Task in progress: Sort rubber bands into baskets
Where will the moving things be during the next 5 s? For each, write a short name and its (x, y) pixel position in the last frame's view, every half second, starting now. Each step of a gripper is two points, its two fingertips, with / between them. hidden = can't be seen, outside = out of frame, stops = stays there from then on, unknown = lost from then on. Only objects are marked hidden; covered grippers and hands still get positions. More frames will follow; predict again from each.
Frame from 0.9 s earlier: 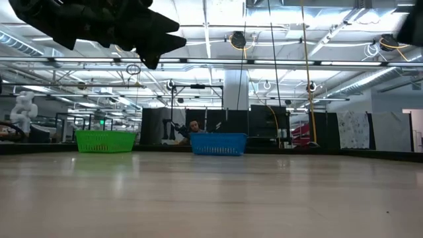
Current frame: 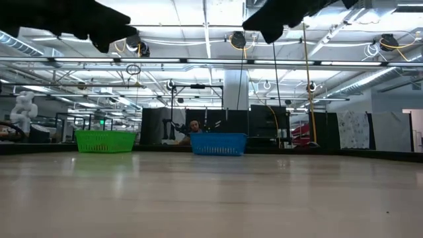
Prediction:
robot's left gripper: (138, 31)/(132, 21) (123, 40)/(116, 29) (124, 65)/(120, 56) (125, 68)/(122, 59) stops
robot's right gripper: (244, 24)/(244, 24) (269, 55)/(269, 55) (302, 84)/(302, 84) (320, 101)/(320, 101) (326, 100)/(326, 100) stops

